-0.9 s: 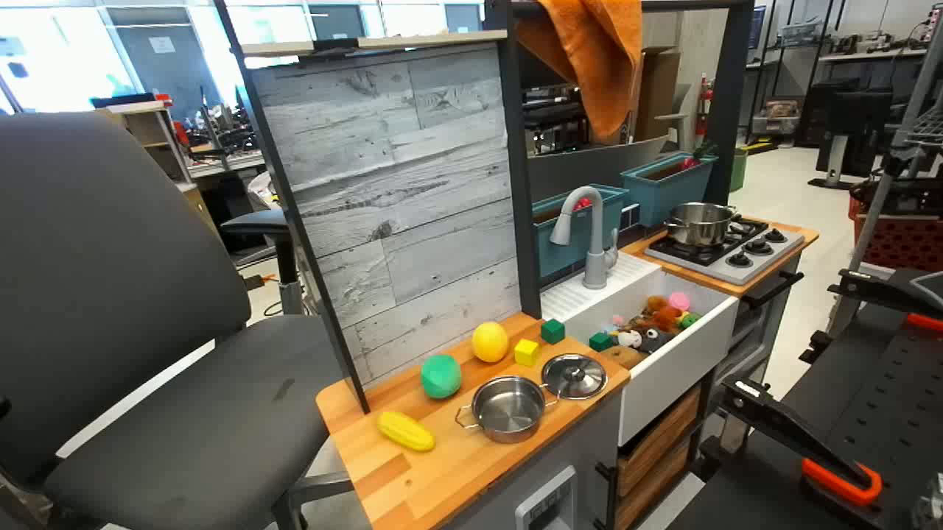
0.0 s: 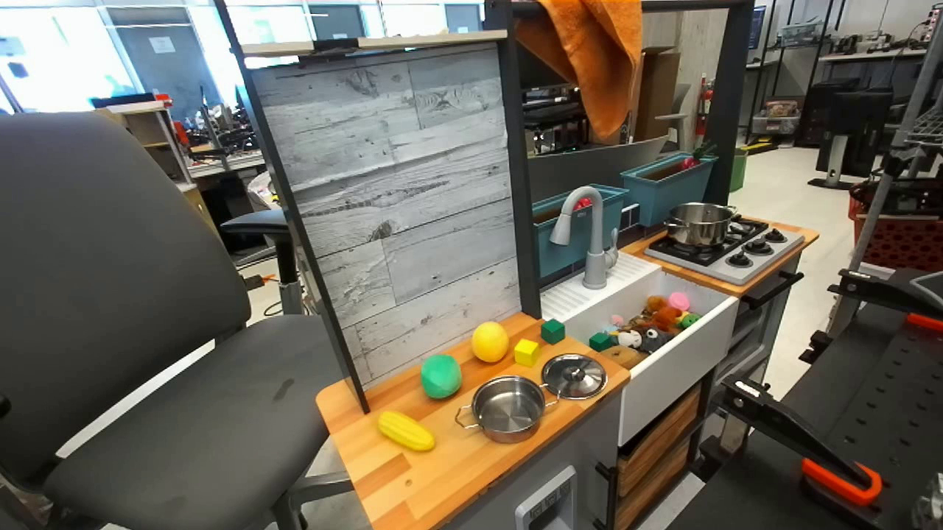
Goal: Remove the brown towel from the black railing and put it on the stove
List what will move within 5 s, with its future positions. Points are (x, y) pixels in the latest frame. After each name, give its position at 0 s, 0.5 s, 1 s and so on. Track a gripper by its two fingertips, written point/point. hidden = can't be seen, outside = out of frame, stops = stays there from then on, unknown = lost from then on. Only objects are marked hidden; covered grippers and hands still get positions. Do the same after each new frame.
orange-brown towel: (592, 37) (592, 37) (592, 37) (592, 37) (592, 37) (592, 37) (592, 37) (597, 34) (604, 29) (614, 28) (675, 77)
gripper: outside outside outside outside outside outside outside outside (610, 8)/(586, 3) (615, 2)/(613, 1) (700, 9)/(700, 9)

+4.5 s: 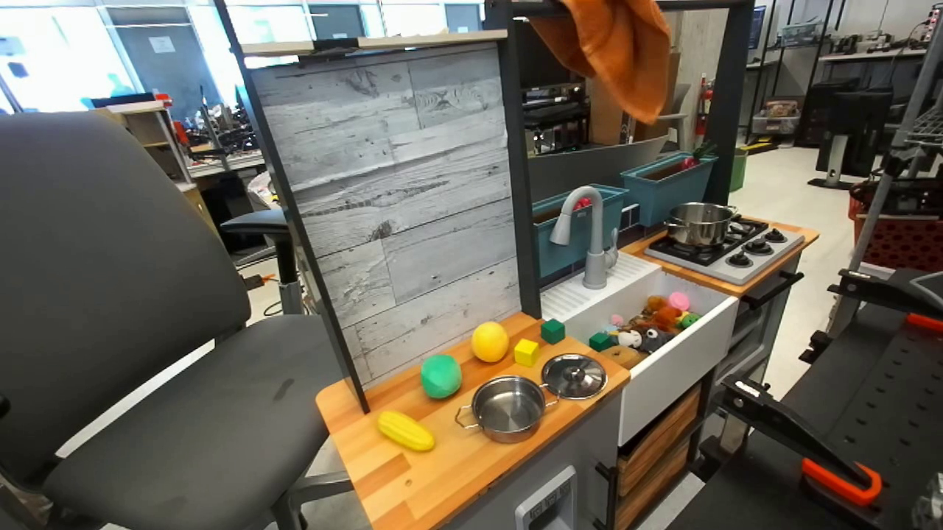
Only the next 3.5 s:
orange-brown towel: (610, 25) (671, 74) (733, 123) (727, 184) (706, 228) (703, 251) (704, 270) (706, 290)
gripper: (613, 2)/(609, 2) (695, 5)/(695, 5) (738, 70)/(738, 70) (726, 138)/(726, 138) (707, 186)/(707, 186) (702, 220)/(702, 220) (698, 208)/(688, 221) (695, 191)/(673, 219)

